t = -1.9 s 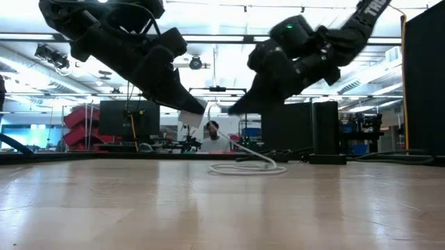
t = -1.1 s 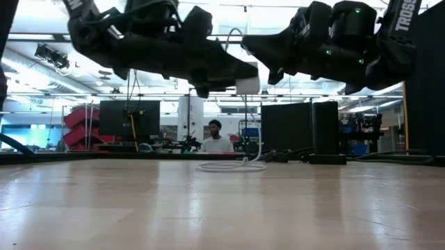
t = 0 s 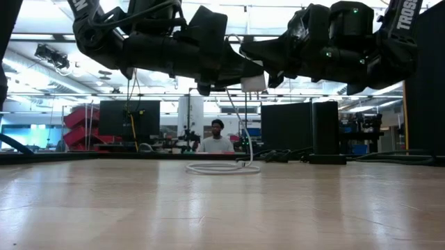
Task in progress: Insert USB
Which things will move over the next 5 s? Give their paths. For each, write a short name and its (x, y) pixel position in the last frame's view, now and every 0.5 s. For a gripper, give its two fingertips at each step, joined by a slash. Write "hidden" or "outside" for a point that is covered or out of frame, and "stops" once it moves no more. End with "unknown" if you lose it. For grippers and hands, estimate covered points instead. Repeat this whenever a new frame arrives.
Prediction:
white USB wall charger: (252, 76) (250, 81) (243, 80) (236, 79) (231, 76) (225, 96) stops
white USB cable: (230, 140) (229, 140) (228, 141) (226, 141) (225, 142) (224, 145) (224, 146) (224, 146) (224, 146) (227, 150) (228, 150)
robot's left gripper: (259, 73)/(262, 70) (257, 73)/(259, 70) (254, 71)/(256, 68) (241, 67)/(242, 63) (240, 74)/(241, 71) (234, 94)/(235, 93) stops
robot's right gripper: (241, 50)/(241, 50) (240, 61)/(240, 61) (240, 64)/(240, 64) (241, 67)/(241, 67) (244, 85)/(243, 85) (249, 75)/(244, 82) (227, 76)/(223, 84) (229, 78)/(225, 87) (228, 68)/(224, 78) (229, 74)/(225, 81) (255, 80)/(252, 87)

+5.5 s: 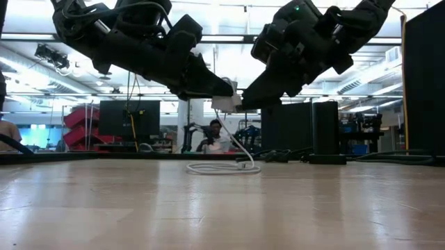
white USB wall charger: (225, 96) (226, 92) (228, 89) (225, 96) (218, 109) (225, 94) (230, 85) (230, 86) (229, 88) (226, 94) (223, 100)
white USB cable: (228, 150) (228, 149) (229, 148) (229, 146) (228, 142) (225, 140) (224, 139) (223, 139) (223, 139) (223, 141) (223, 143)
robot's left gripper: (233, 95)/(235, 93) (235, 89)/(237, 88) (237, 86)/(239, 84) (237, 87)/(238, 85) (227, 110)/(228, 109) (238, 88)/(238, 86) (239, 85)/(240, 82) (239, 84)/(241, 82) (238, 87)/(240, 84) (236, 92)/(237, 90) (234, 98)/(235, 96)
robot's right gripper: (243, 96)/(239, 105) (237, 92)/(235, 100) (235, 90)/(233, 95) (232, 89)/(232, 91) (233, 66)/(233, 67) (233, 53)/(233, 53) (239, 61)/(239, 61) (237, 56)/(237, 56) (227, 62)/(227, 62) (230, 72)/(230, 72) (232, 78)/(232, 78)

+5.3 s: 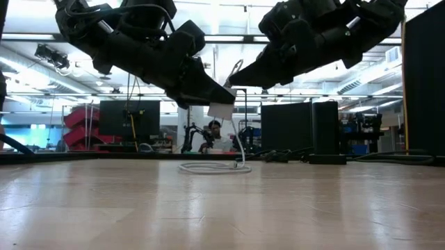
robot's left gripper: (233, 102)/(233, 100) (230, 107)/(231, 104) (230, 107)/(231, 105) (231, 108)/(231, 106) (231, 108)/(232, 106) (233, 105)/(234, 103) (233, 106)/(234, 103) (227, 116)/(228, 113) (236, 100)/(238, 97) stops
robot's right gripper: (231, 82)/(231, 82) (230, 84)/(230, 84) (233, 83)/(233, 83) (233, 81)/(233, 81) (235, 84)/(235, 84) (235, 85)/(235, 85) (237, 87)/(237, 87) (250, 101)/(250, 101) (246, 98)/(246, 98) (242, 92)/(242, 92) (240, 91)/(240, 91)

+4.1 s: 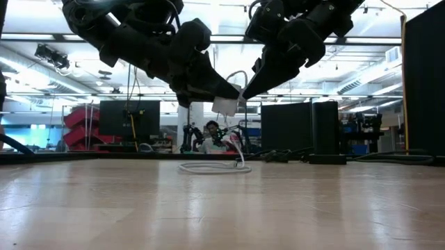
robot's right gripper: (244, 95)/(244, 95) (241, 92)/(241, 92) (240, 91)/(240, 91) (230, 75)/(230, 75) (228, 72)/(228, 72) (230, 74)/(230, 74) (229, 78)/(229, 78) (233, 82)/(233, 82) (233, 77)/(233, 77) (236, 78)/(236, 78) (241, 85)/(241, 85)

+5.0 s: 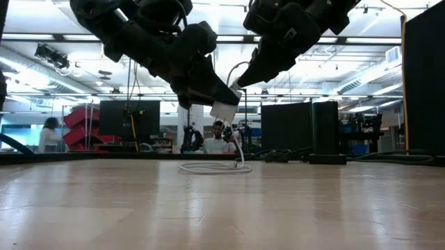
white USB wall charger: (225, 106) (220, 108) (218, 105) (183, 121) (147, 137) (119, 150) (120, 154) stops
robot's left gripper: (235, 105)/(237, 103) (229, 109)/(231, 107) (228, 105)/(229, 103) (227, 109)/(228, 108) (182, 151)/(183, 151) (123, 158)/(122, 158) (131, 149)/(127, 150) (213, 107)/(215, 107) (229, 95)/(234, 103) (231, 93)/(236, 101) (235, 94)/(239, 100)
robot's right gripper: (241, 85)/(241, 85) (243, 88)/(243, 88) (242, 86)/(242, 86) (245, 91)/(245, 91) (257, 105)/(257, 105) (252, 102)/(252, 102) (251, 101)/(251, 101) (236, 94)/(236, 94) stops

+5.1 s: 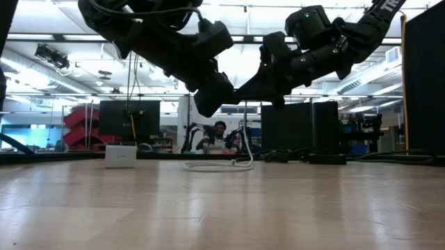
white USB cable: (227, 149) (227, 149) (225, 143) stops
robot's left gripper: (235, 94)/(239, 100) (234, 96)/(236, 98) (235, 97)/(235, 97) (236, 97)/(236, 97) (230, 85)/(230, 85) (229, 77)/(229, 77) (229, 80)/(229, 80) (229, 81)/(229, 81) (228, 92)/(228, 90) (220, 104)/(224, 102) (227, 91)/(229, 88)
robot's right gripper: (236, 96)/(236, 96) (235, 94)/(235, 94) (236, 94)/(236, 96) (242, 96)/(240, 103) (246, 97)/(241, 101) (238, 68)/(232, 75) (234, 62)/(233, 63) (233, 64)/(233, 64) (231, 71)/(231, 71) (230, 74)/(230, 74) (231, 66)/(231, 66)

